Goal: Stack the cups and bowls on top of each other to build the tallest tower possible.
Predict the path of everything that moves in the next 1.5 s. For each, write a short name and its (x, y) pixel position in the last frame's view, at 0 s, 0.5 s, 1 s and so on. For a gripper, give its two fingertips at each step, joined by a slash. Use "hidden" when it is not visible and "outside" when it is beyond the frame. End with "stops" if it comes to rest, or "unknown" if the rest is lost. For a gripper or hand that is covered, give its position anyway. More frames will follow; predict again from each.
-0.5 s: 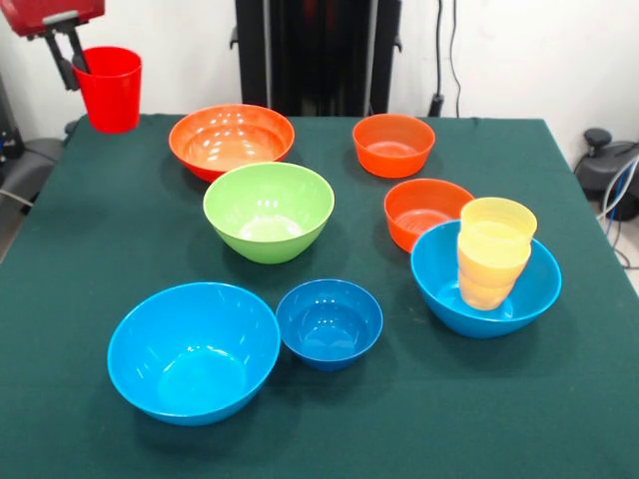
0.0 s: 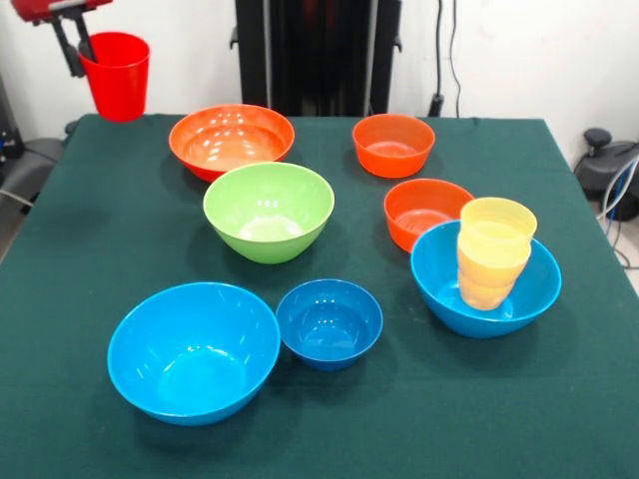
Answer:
red cup: (116, 76) (178, 61) (234, 67) (280, 75)
gripper: (95, 70)/(95, 70) (159, 56)/(159, 56) (218, 61)/(218, 61) (255, 71)/(255, 71)

